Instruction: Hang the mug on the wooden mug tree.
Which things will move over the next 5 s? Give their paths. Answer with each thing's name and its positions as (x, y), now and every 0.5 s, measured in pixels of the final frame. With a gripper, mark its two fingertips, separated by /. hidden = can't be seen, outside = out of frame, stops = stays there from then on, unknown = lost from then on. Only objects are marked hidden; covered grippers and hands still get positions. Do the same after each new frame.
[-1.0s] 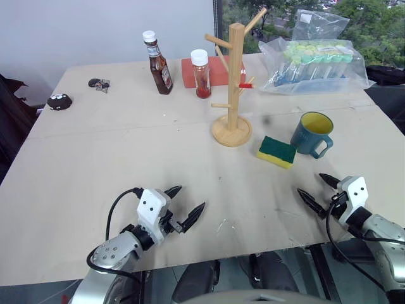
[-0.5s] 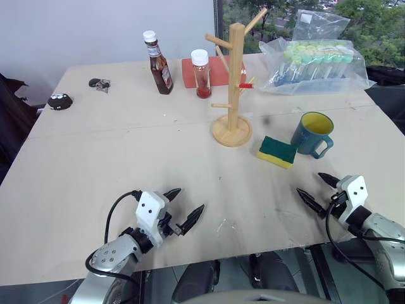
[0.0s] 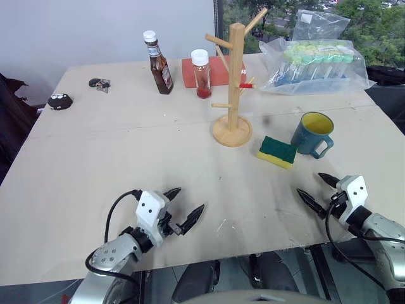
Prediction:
green and yellow sponge: (277, 152) (277, 152) (277, 152) (274, 150) (306, 156) (345, 162) (376, 166) (373, 185) (370, 187) (370, 187) (366, 184)
teal mug with yellow interior: (311, 134) (311, 134) (311, 134) (311, 134) (311, 134) (311, 134) (311, 134) (311, 134) (311, 134) (310, 133) (304, 139)
left gripper: (182, 187)/(204, 204) (190, 170)/(209, 196) (193, 160)/(211, 187) (196, 156)/(213, 186) (210, 154)/(226, 186) (228, 150)/(241, 185) (240, 147)/(252, 184) (238, 146)/(251, 181) (237, 145)/(251, 179) (233, 148)/(248, 181) (232, 148)/(247, 180)
right gripper: (318, 173)/(296, 188) (297, 153)/(277, 175) (280, 145)/(261, 163) (271, 147)/(266, 153) (303, 152)/(298, 158) (341, 159)/(336, 164) (371, 164)/(364, 169) (340, 159)/(311, 165) (333, 149)/(309, 153) (325, 143)/(316, 145) (323, 139)/(318, 141)

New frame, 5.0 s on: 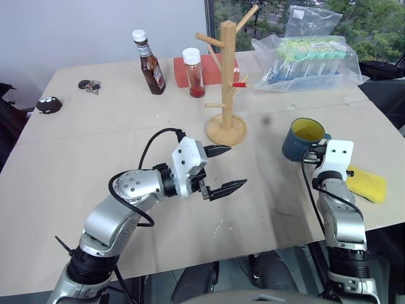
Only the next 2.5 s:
teal mug with yellow interior: (304, 139) (280, 109) (256, 103) (252, 105) (247, 107) (245, 108)
left gripper: (232, 148)/(247, 180) (201, 134)/(227, 154) (180, 125)/(211, 141) (183, 136)/(213, 151) (187, 146)/(215, 161) (187, 170)/(213, 186)
right gripper: (323, 139)/(318, 141) (299, 95)/(297, 99) (271, 80)/(270, 85) (279, 80)/(270, 92) (287, 79)/(271, 99) (293, 106)/(273, 125)

